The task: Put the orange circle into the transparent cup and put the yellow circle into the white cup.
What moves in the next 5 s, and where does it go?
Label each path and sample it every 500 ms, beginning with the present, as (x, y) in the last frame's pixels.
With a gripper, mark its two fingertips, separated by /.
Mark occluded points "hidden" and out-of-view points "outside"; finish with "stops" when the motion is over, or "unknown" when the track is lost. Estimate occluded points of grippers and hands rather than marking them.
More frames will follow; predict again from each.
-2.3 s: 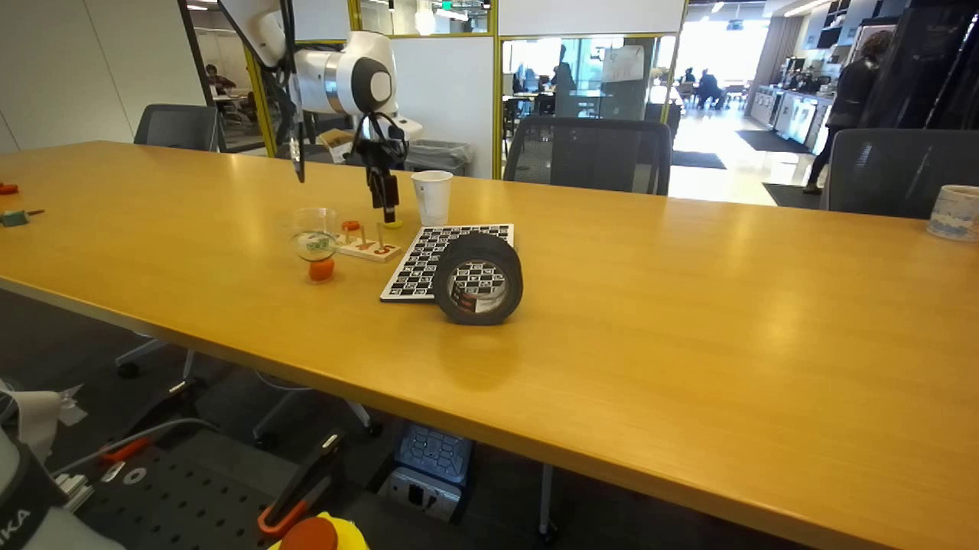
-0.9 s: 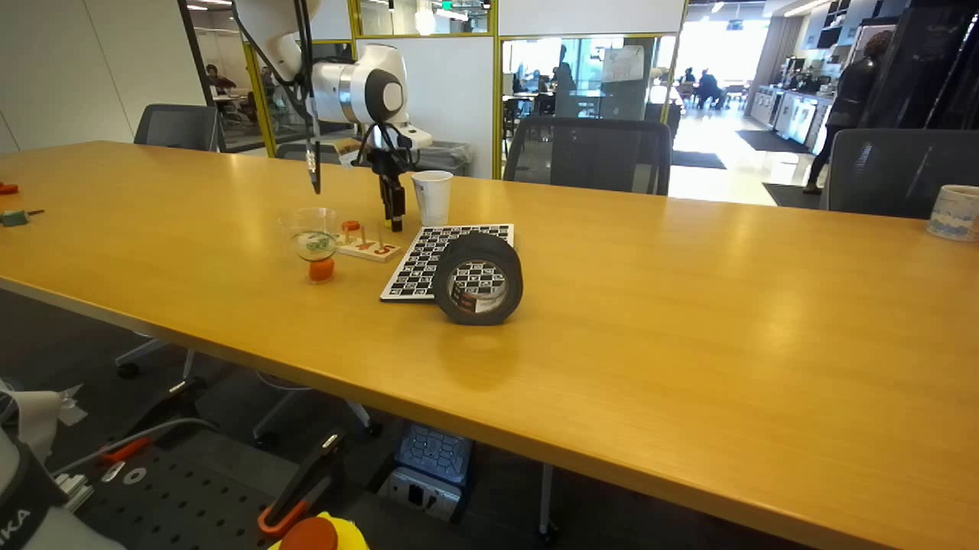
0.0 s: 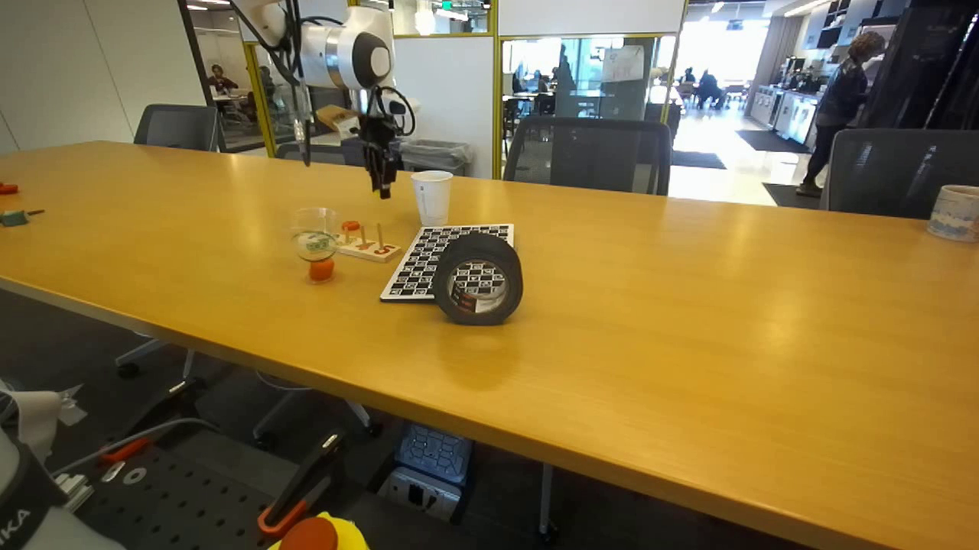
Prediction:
yellow circle: (382, 192) (385, 156) (411, 163) (425, 171) hidden hidden hidden hidden hidden hidden hidden
gripper: (386, 198)/(379, 193) (396, 155)/(388, 150) (424, 170)/(415, 166) (436, 173)/(427, 170) (439, 162)/(419, 156) (384, 140)/(360, 138) (349, 172)/(320, 170) (369, 202)/(336, 200) (371, 216)/(338, 212) (368, 224)/(334, 219) (368, 226)/(334, 222)

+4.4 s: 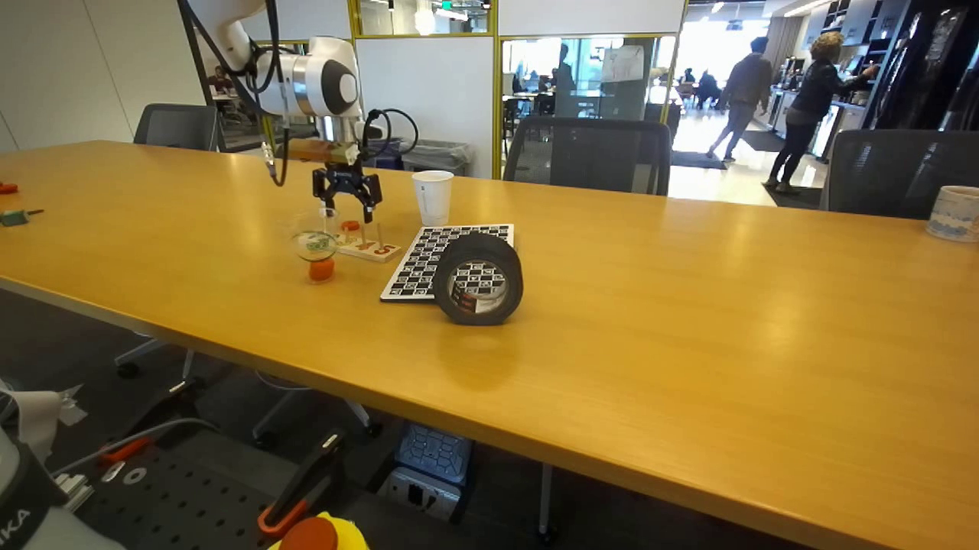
orange circle: (350, 225) (350, 225) (350, 225) (350, 219) (347, 192) (342, 170) (330, 174) (313, 199) (306, 211) (312, 234) (318, 258)
gripper: (368, 222)/(334, 218) (368, 226)/(334, 222) (365, 227)/(338, 224) (360, 228)/(344, 226) (359, 204)/(343, 202) (357, 169)/(340, 168) (344, 179)/(325, 176) (326, 205)/(306, 200) (320, 214)/(296, 208) (339, 205)/(296, 194) (330, 137)/(283, 133)

